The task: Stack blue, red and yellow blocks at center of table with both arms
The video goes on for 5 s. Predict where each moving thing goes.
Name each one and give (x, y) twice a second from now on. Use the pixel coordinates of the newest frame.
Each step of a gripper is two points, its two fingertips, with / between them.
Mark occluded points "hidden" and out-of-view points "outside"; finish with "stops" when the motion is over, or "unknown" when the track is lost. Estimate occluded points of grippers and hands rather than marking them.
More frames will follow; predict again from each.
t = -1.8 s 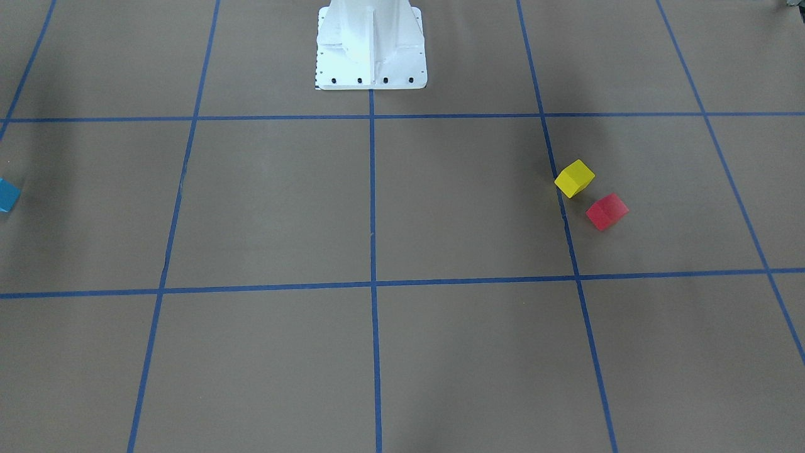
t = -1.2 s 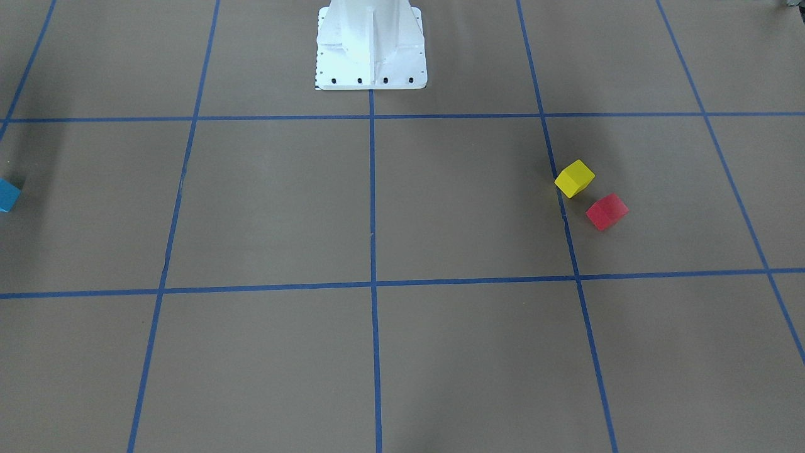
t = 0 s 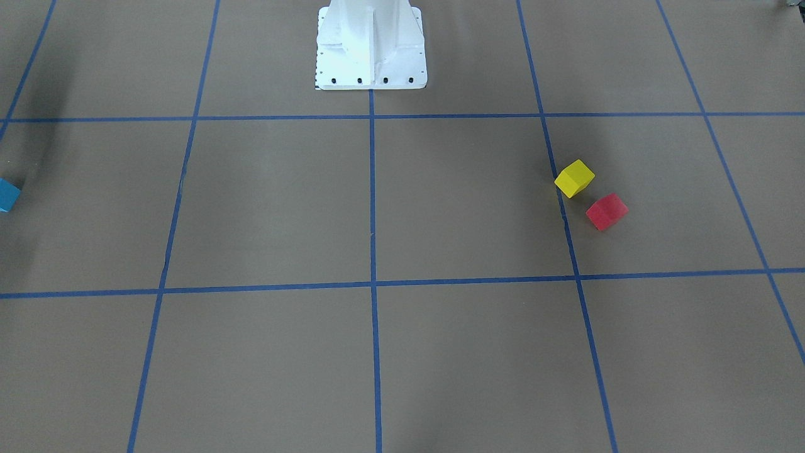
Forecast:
blue block: (4, 195) (4, 195) (4, 195) (5, 196) (23, 202) (119, 218) (214, 234) (290, 241) (329, 233) (369, 225) (375, 224)
robot's right gripper: outside (2, 186)/outside (17, 190)/outside (23, 193)/outside (33, 198)/(9, 197) (83, 225)/(58, 231) (185, 254)/(159, 260) (318, 238)/(292, 239) (380, 231)/(355, 231) (388, 224)/(364, 225) (399, 219)/(357, 220)

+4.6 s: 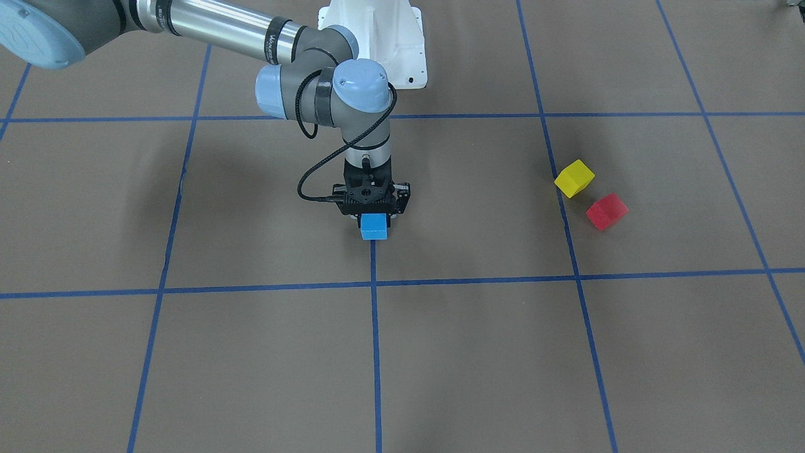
robot's left gripper: outside outside outside (727, 230)/(676, 208) (631, 208)/(590, 181) (628, 195)/(593, 165) (623, 212)/(590, 182) (620, 226)/(590, 194) (624, 228)/(594, 196) (623, 229)/(599, 205) (616, 226)/(598, 208)
robot's right gripper: (388, 224)/(364, 224) (398, 221)/(354, 222) (341, 241)/(289, 240) (199, 253)/(137, 258) (49, 241)/outside outside outside stops

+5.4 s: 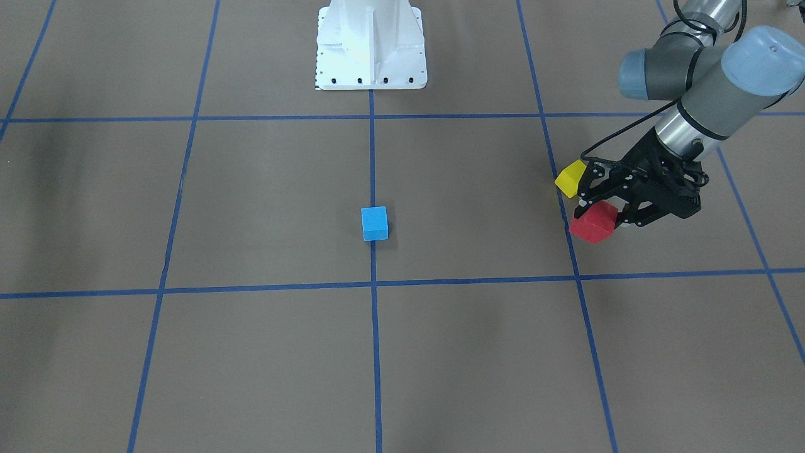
red block: (594, 221) (519, 216) (443, 210) (368, 204) (368, 208) (371, 212) stops
robot's left gripper: (606, 228)/(581, 214) (512, 221)/(484, 215) (407, 200)/(379, 200) (379, 203)/(353, 204) (383, 208)/(357, 210) (385, 211)/(359, 213) (387, 216)/(361, 218) (389, 218)/(363, 219) (391, 217)/(365, 217) (391, 216)/(365, 216) (393, 213)/(360, 213)

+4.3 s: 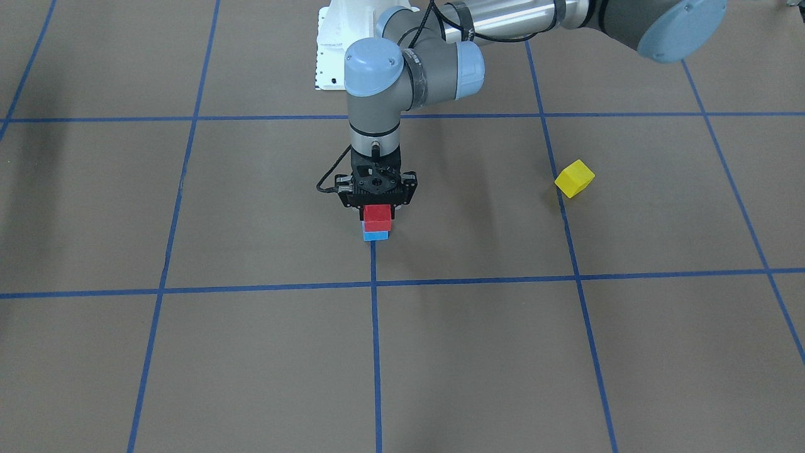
yellow block: (575, 177) (575, 177) (575, 177) (575, 177) (575, 177) (575, 177) (575, 177) (568, 177) (560, 176) (531, 176) (469, 177)
robot's left gripper: (391, 216)/(365, 217) (392, 215)/(364, 215) (399, 202)/(352, 200) (502, 204)/(455, 187) (596, 203)/(559, 174) (617, 196)/(584, 168) (598, 193)/(567, 165) (590, 191)/(561, 164) (578, 188)/(560, 172) (550, 187)/(530, 171) (486, 189)/(459, 179)

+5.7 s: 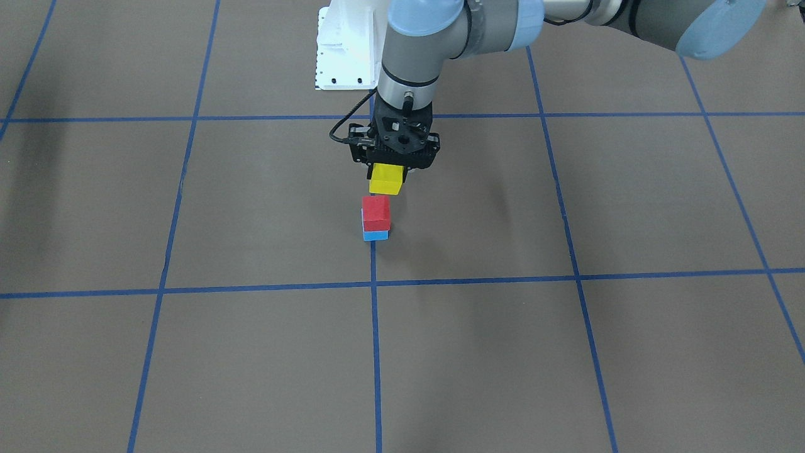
yellow block: (386, 177) (371, 184) (374, 191) (378, 197) stops
robot's left gripper: (396, 179)/(367, 176) (385, 186)/(357, 185) (390, 193)/(362, 192) (392, 197)/(364, 197) (393, 199)/(365, 199) (391, 201)/(363, 201) (399, 202)/(355, 202) (419, 190)/(367, 186) (634, 194)/(572, 177) outside outside

